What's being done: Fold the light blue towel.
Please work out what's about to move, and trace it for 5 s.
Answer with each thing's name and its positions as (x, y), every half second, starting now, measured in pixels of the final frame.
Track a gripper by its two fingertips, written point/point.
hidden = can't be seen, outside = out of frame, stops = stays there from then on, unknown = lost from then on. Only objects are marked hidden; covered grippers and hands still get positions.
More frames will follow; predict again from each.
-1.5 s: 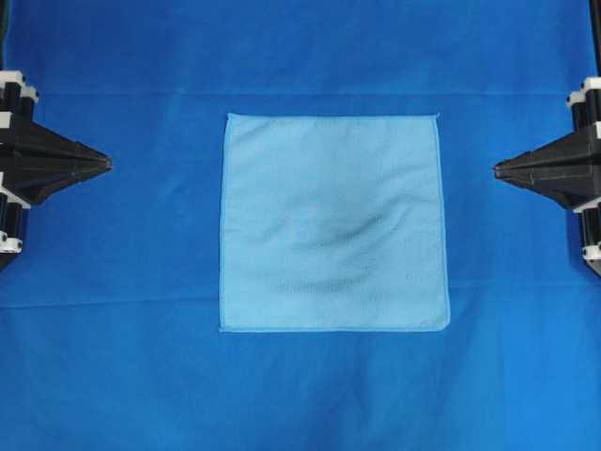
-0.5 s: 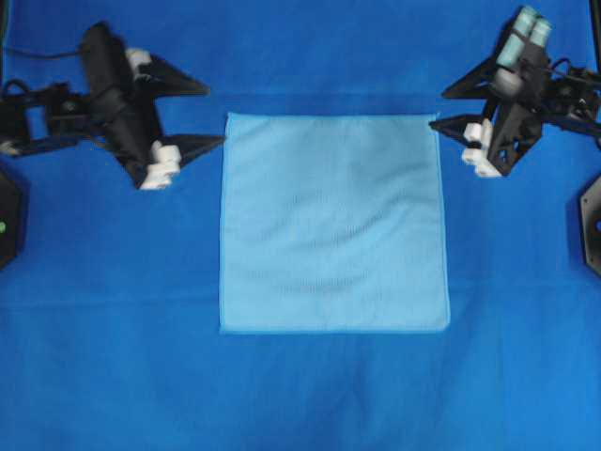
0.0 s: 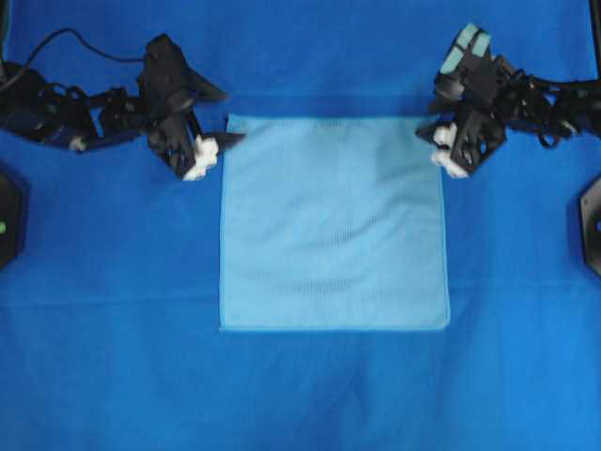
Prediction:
light blue towel: (333, 224) (334, 219) (334, 215) (335, 220) (335, 240) (335, 258) (334, 266) stops
robot's left gripper: (226, 90)/(248, 139) (237, 112)/(242, 123) (236, 112)/(239, 119) (235, 102)/(237, 109) (232, 162)/(233, 169) (230, 249)/(229, 257) (235, 298)/(234, 306) (236, 303)/(235, 311) (240, 275)/(233, 326) (239, 209)/(238, 258) (237, 199)/(239, 244)
robot's right gripper: (412, 139)/(433, 98) (422, 126)/(429, 112) (423, 119)/(430, 104) (428, 108)/(436, 93) (429, 162)/(436, 147) (430, 248)/(436, 232) (431, 306)/(435, 289) (431, 316)/(434, 299) (424, 335)/(434, 280) (426, 245)/(444, 195) (423, 237)/(442, 189)

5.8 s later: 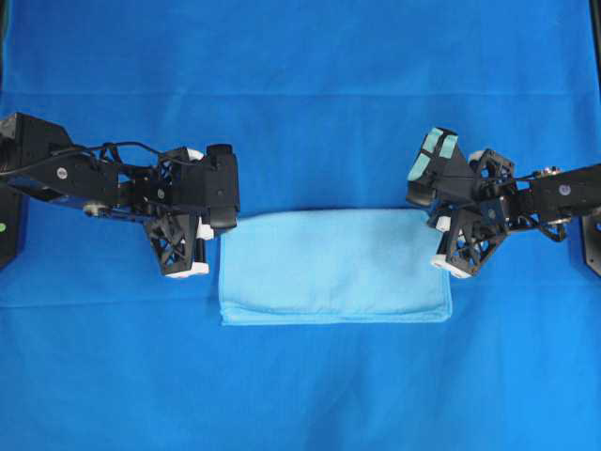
light blue towel: (334, 268) (339, 256) (337, 241) (346, 220) (369, 189) (386, 185) (419, 190) (394, 201) (363, 205) (348, 203) (343, 203)
robot's left gripper: (232, 221)/(232, 230) (232, 216)/(232, 225) (226, 217)/(226, 227) (244, 242)/(243, 253) (336, 287)/(333, 299) (390, 305)/(387, 316) (453, 320)/(450, 331) (372, 321)/(370, 331) (317, 317)/(316, 327) (310, 291)/(302, 343) (267, 275)/(256, 331)
robot's right gripper: (429, 231)/(435, 215) (438, 217)/(445, 200) (446, 228)/(452, 208) (441, 179)/(450, 161) (415, 75)/(428, 58) (374, 54)/(385, 36) (455, 60)/(468, 43) (372, 84)/(381, 68) (330, 87)/(338, 71) (322, 100)/(349, 53) (345, 99)/(373, 50)

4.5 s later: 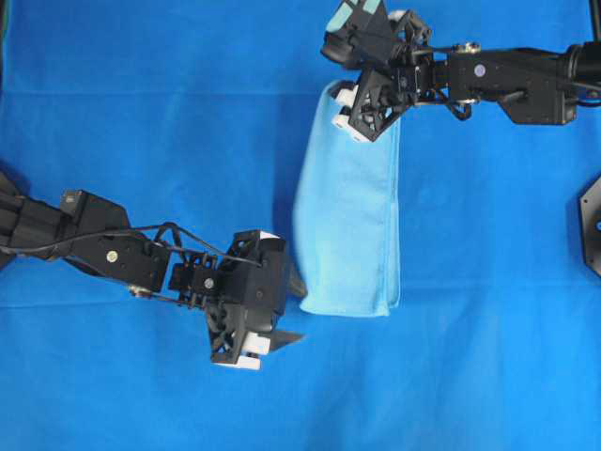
light blue towel: (348, 203) (343, 203) (341, 203) (341, 203) (341, 203) (341, 203) (341, 202) (340, 200) (343, 194) (349, 184) (348, 200)
robot's left gripper: (312, 294)/(304, 341) (269, 276)/(259, 333) (241, 204)/(236, 264) (196, 143)/(197, 203) (220, 136)/(224, 193) (275, 73)/(291, 119) (288, 69)/(306, 109) (299, 91)/(302, 98) (302, 95)/(305, 101) (305, 76)/(307, 83) (308, 112)/(310, 120)
robot's right gripper: (323, 99)/(348, 54) (343, 98)/(371, 50) (398, 157)/(418, 101) (444, 192)/(454, 134) (441, 161)/(458, 107) (398, 114)/(422, 67) (378, 118)/(401, 75) (384, 109)/(393, 92) (389, 108)/(398, 93) (399, 85)/(409, 69) (399, 122)/(408, 107)

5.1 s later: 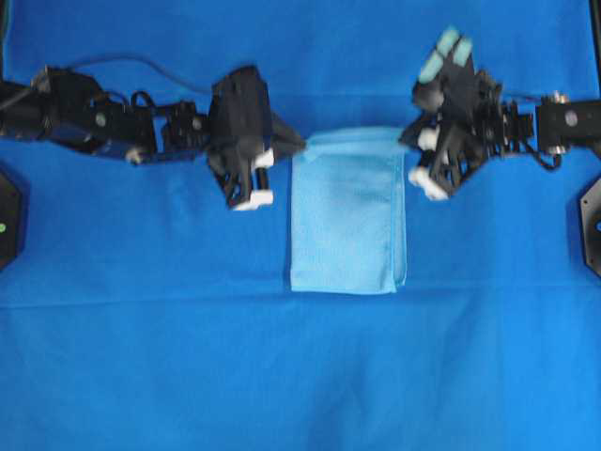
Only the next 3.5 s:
light blue towel: (348, 211) (348, 229) (348, 237) stops
robot's left gripper: (307, 142)/(308, 150) (299, 241)/(298, 249) (299, 266)/(297, 275) (303, 254)/(295, 293) (297, 245)/(288, 289) (227, 208)/(218, 259) (125, 169)/(118, 223) (88, 172)/(81, 223)
robot's right gripper: (401, 147)/(409, 131) (398, 242)/(404, 225) (402, 273)/(407, 256) (395, 291)/(407, 246) (391, 294)/(403, 240) (445, 245)/(451, 180) (519, 213)/(524, 147) (521, 206)/(529, 146)

